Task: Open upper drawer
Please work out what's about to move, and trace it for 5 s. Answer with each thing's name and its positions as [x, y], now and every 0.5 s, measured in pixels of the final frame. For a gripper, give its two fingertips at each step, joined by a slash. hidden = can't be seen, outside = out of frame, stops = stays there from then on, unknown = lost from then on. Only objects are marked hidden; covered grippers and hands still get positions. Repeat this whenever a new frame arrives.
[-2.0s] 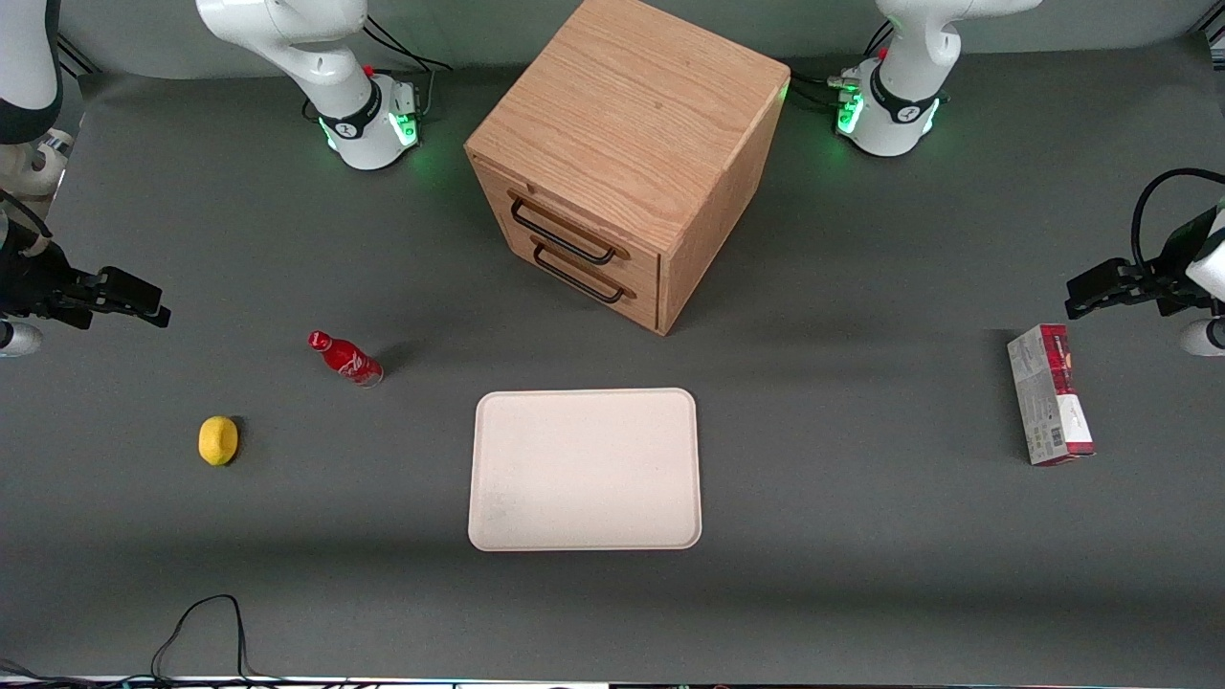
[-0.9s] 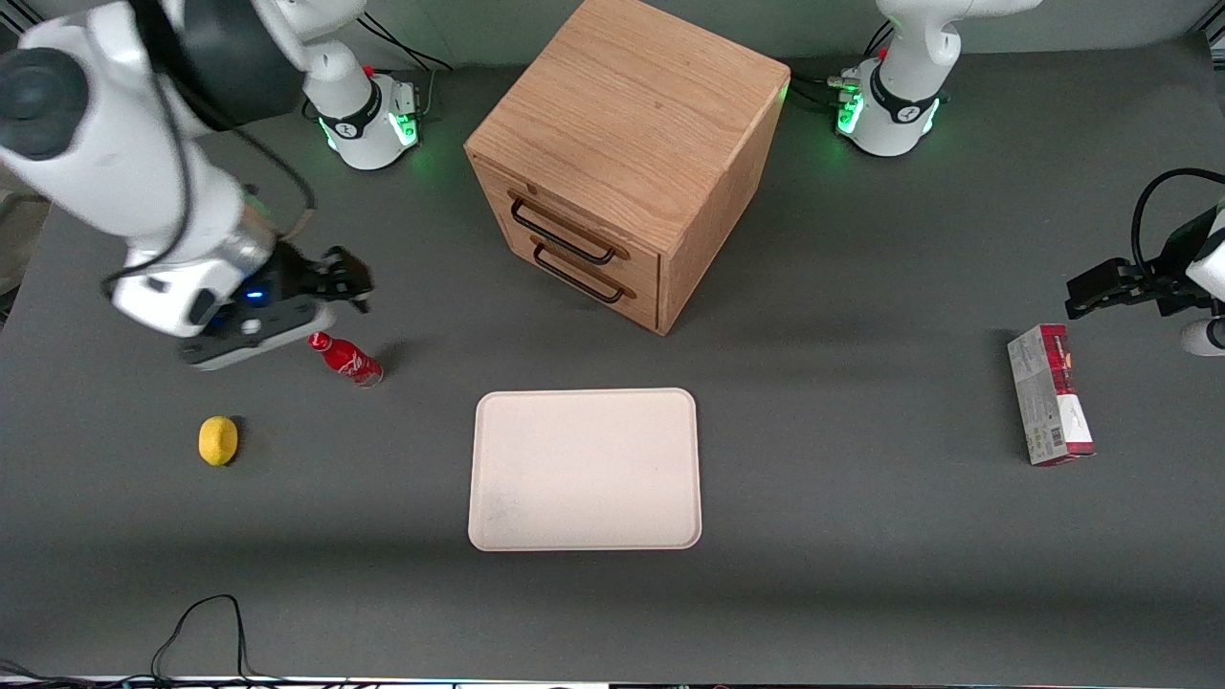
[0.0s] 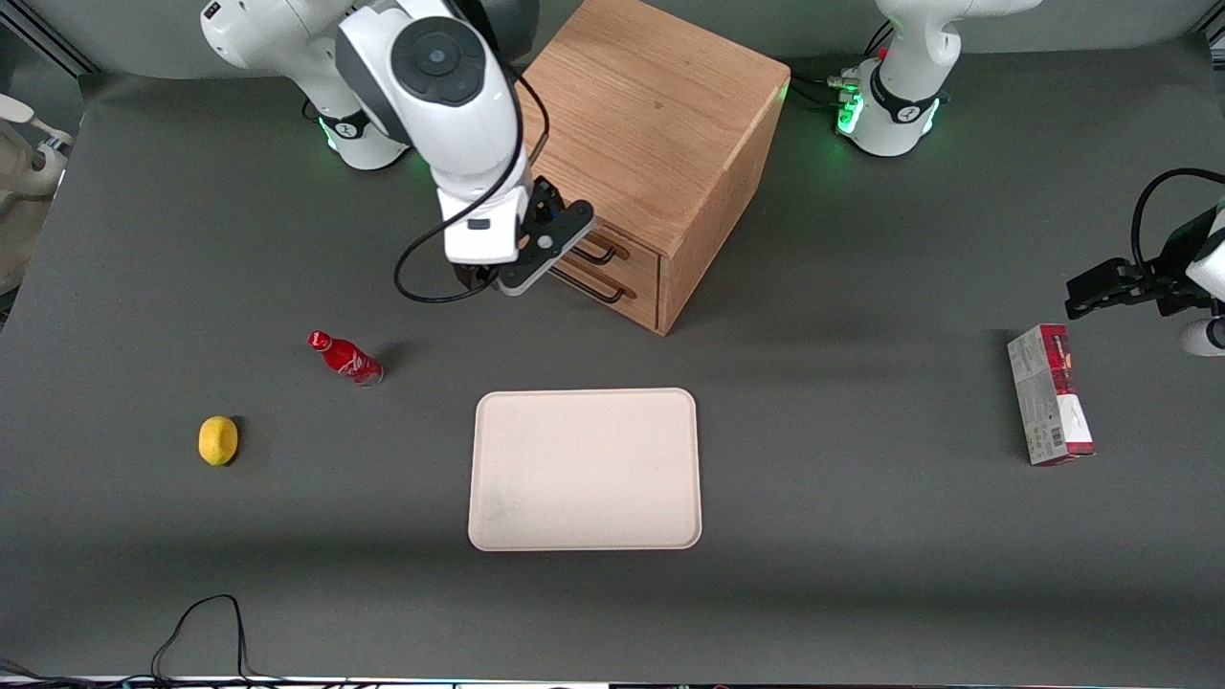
wooden upper drawer with black handle: [611, 157] [611, 157] [611, 157] [611, 157] [611, 157] [611, 157] [611, 157] [604, 167] [587, 191] [576, 210] [562, 231]
gripper: [495, 283]/[544, 238] [515, 279]/[552, 226] [519, 266]/[556, 212] [519, 274]/[553, 222] [522, 280]/[556, 230] [527, 285]/[559, 235] [528, 291]/[561, 242] [513, 308]/[547, 259] [499, 326]/[535, 279] [484, 348]/[519, 298] [471, 369]/[507, 319]

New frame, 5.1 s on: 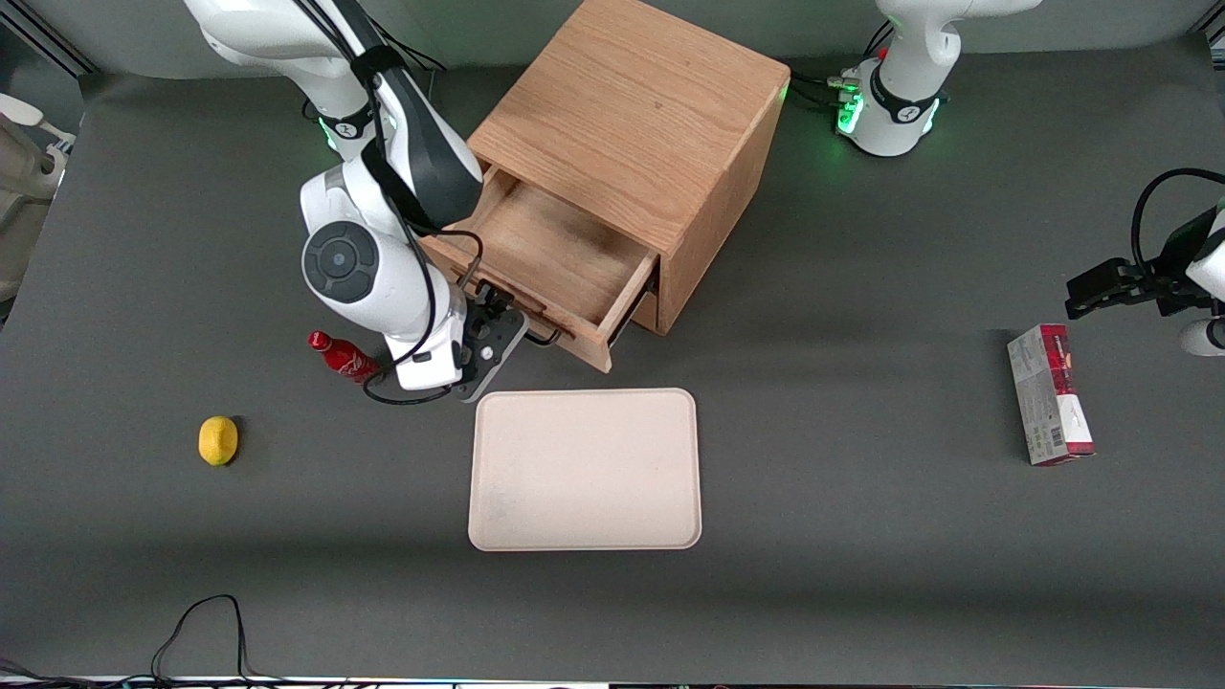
wooden upper drawer with black handle: [561, 234] [548, 252] [536, 269] [525, 286] stops
gripper: [468, 371]/[504, 322] [453, 392]/[492, 343] [439, 409]/[479, 362] [426, 422]/[468, 376] [419, 428]/[462, 381] [408, 428]/[454, 378] [294, 410]/[358, 364] [201, 378]/[280, 359] [98, 354]/[174, 346] [91, 323]/[163, 317] [93, 322]/[165, 317]

